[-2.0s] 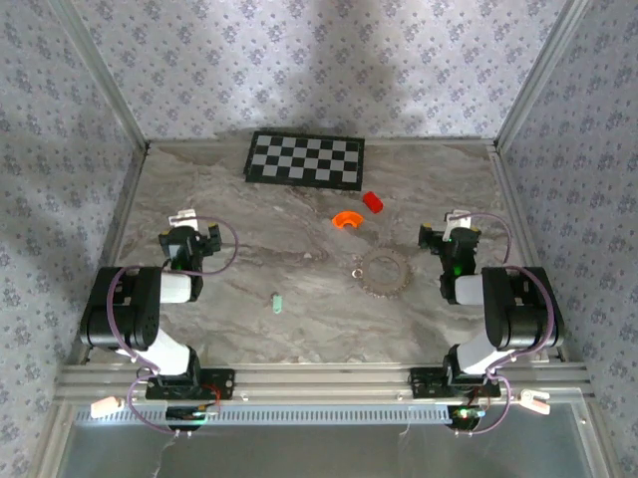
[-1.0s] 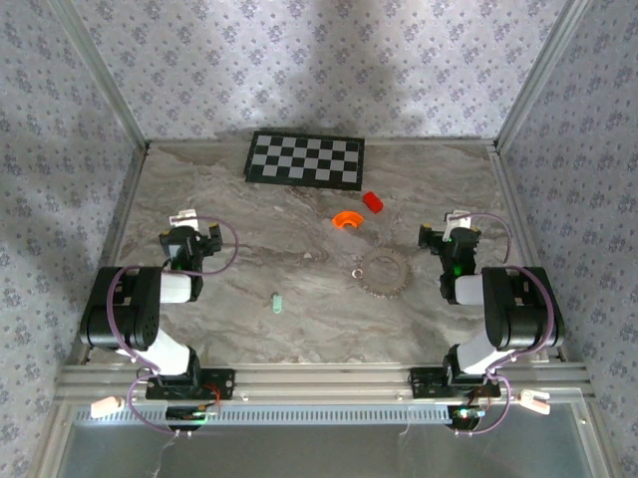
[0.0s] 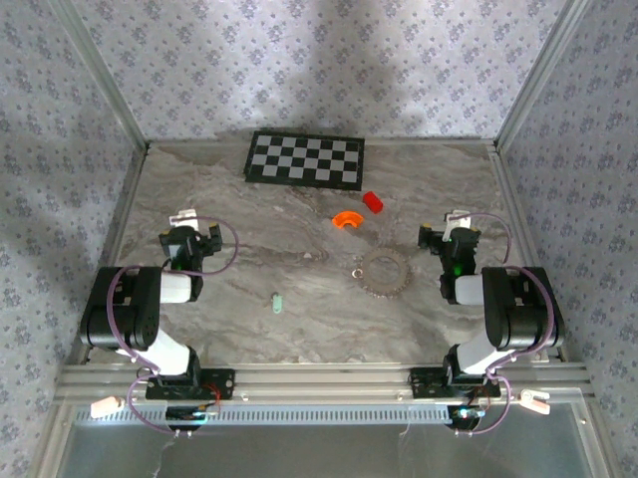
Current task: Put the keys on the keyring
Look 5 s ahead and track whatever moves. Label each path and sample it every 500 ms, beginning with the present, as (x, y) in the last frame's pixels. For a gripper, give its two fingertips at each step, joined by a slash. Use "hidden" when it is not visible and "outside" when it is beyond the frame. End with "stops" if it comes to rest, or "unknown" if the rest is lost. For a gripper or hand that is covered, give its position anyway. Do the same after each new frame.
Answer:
robot's left gripper: (174, 232)/(208, 226) (173, 232)/(208, 226) (173, 232)/(208, 226) (169, 228)/(204, 221) (168, 225)/(204, 215) (200, 238)/(235, 230) (257, 253)/(287, 257) (291, 272)/(313, 282) (302, 277)/(319, 285) (332, 282)/(344, 292) (357, 280)/(366, 288)
robot's right gripper: (429, 226)/(464, 229) (429, 226)/(464, 229) (429, 226)/(464, 229) (431, 223)/(466, 227) (422, 208)/(461, 211) (394, 230)/(432, 230) (371, 254)/(405, 253) (371, 269)/(403, 271) (376, 272)/(407, 276) (389, 265)/(417, 274) (395, 262)/(422, 273)

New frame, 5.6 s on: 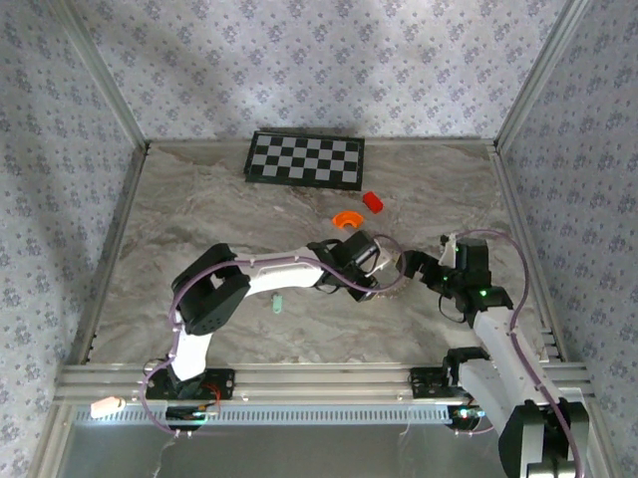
metal disc with keyrings: (382, 272) (382, 272) (382, 272) (382, 272) (373, 272) (352, 275) (335, 282) (325, 288) (324, 295) (323, 301) (323, 303)
robot's left gripper: (366, 283)/(373, 290) (363, 285)/(368, 290) (364, 286)/(366, 288) (365, 286)/(365, 286) (360, 278)/(360, 278) (344, 267)/(344, 267) (324, 258)/(324, 258) (317, 270)/(317, 271) (320, 284)/(320, 284) (321, 290)/(321, 290) (323, 291)/(323, 291)
robot's right gripper: (400, 260)/(425, 273) (402, 260)/(427, 273) (404, 259)/(429, 272) (405, 258)/(430, 270) (404, 256)/(428, 268) (374, 263)/(392, 259) (344, 286)/(349, 275) (328, 300)/(330, 290) (331, 302)/(332, 298) (333, 302)/(334, 292) (332, 299)/(334, 289)

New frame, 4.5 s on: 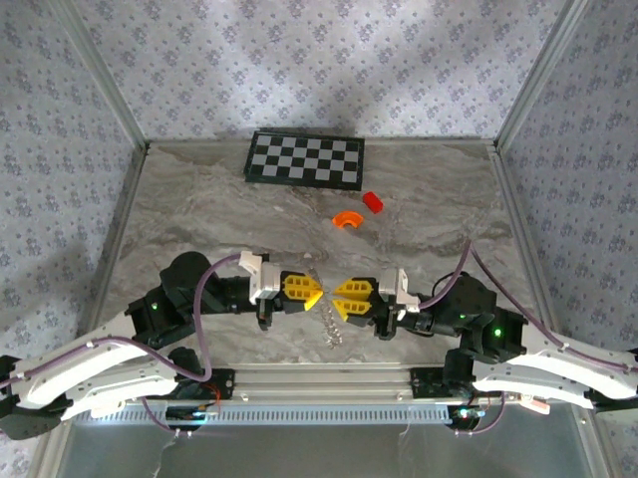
robot's left gripper: (321, 289)/(321, 290) (323, 291)/(323, 291) (325, 293)/(325, 293) (322, 277)/(324, 295) (305, 268)/(311, 288) (320, 277)/(324, 293) (327, 280)/(329, 293) (329, 288)/(329, 289) (329, 285)/(329, 285) stops
robot's right gripper: (333, 301)/(334, 292) (332, 299)/(334, 289) (330, 296)/(331, 289) (332, 290)/(332, 290) (341, 283)/(341, 283) (337, 295)/(337, 295) (334, 295)/(334, 295) (335, 293)/(335, 293) (334, 300)/(337, 280) (339, 289)/(342, 274) (332, 294)/(334, 278)

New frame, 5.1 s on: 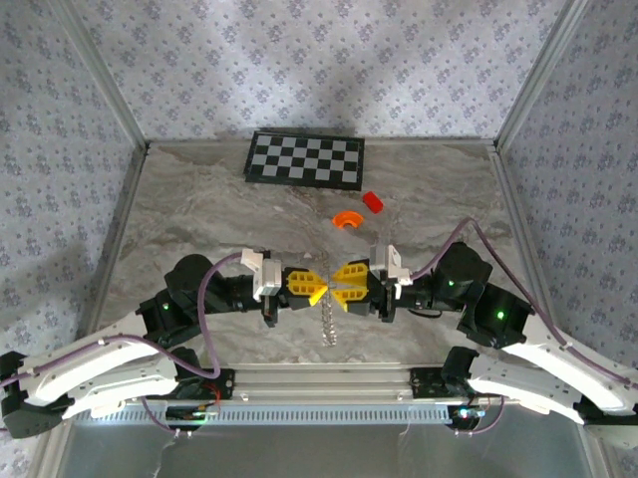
metal disc with keyrings: (328, 300) (327, 296) (331, 299) (324, 302) (317, 306) (321, 305) (316, 299) (302, 301) (280, 301) (261, 297) (254, 297)
robot's left gripper: (326, 284)/(326, 284) (325, 284)/(325, 284) (313, 279)/(315, 291) (309, 282)/(311, 295) (316, 285)/(317, 293) (317, 290)/(317, 291) (314, 282)/(314, 282) (297, 282)/(297, 282) (262, 275)/(262, 275) (252, 278)/(252, 278) (249, 277)/(249, 277)
robot's right gripper: (332, 292)/(333, 280) (332, 286)/(332, 285) (332, 285)/(332, 285) (326, 294)/(326, 294) (324, 295)/(324, 295) (324, 295)/(324, 295) (328, 306)/(331, 271) (332, 279)/(349, 242) (306, 269)/(332, 251) (281, 278)/(302, 263) (276, 293)/(291, 280)

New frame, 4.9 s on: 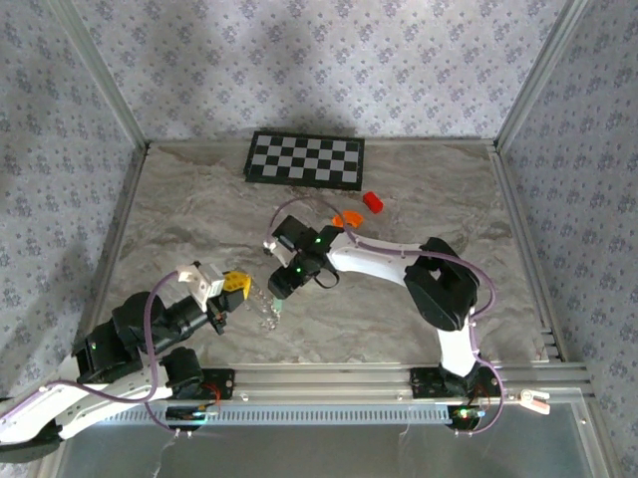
key with green tag: (277, 303) (277, 303) (277, 303) (277, 303) (286, 306) (300, 310) (314, 314) (320, 316) stops
robot's right gripper: (277, 290)/(293, 276) (273, 295)/(283, 285) (275, 298)/(282, 291) (279, 297)/(282, 294) (281, 296)/(281, 295) (301, 298)/(301, 298) (331, 312)/(331, 312) (330, 313)/(335, 309) (329, 311)/(337, 305) (327, 313)/(332, 309) (331, 311)/(332, 311)

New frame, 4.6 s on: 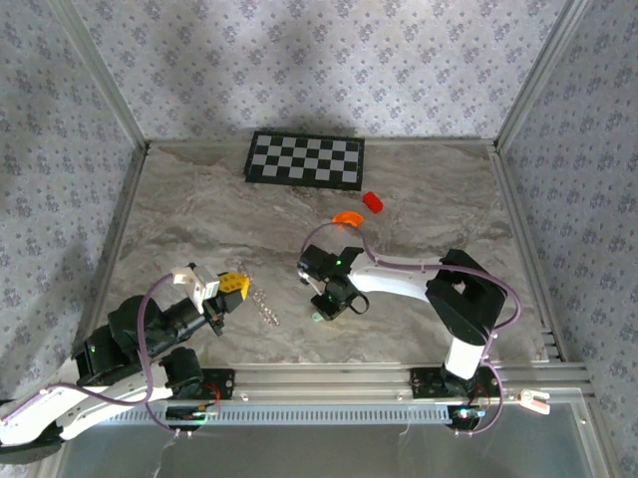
metal disc with keyrings: (254, 294) (255, 293) (257, 296) (262, 303) (278, 322) (274, 318) (272, 320) (275, 320) stops
key with green tag: (320, 317) (319, 315) (315, 308) (304, 293) (304, 294) (301, 308) (292, 310) (289, 309) (286, 308) stops
robot's left gripper: (248, 277)/(248, 277) (248, 277)/(248, 277) (249, 278)/(249, 278) (256, 287)/(256, 287) (269, 306)/(269, 306) (272, 303)/(272, 303) stops
robot's right gripper: (327, 313)/(332, 309) (331, 311)/(332, 311) (324, 301)/(324, 301) (308, 288)/(309, 287) (309, 286)/(309, 286) (303, 301)/(303, 300) (294, 304)/(294, 303) (290, 302)/(290, 302) stops

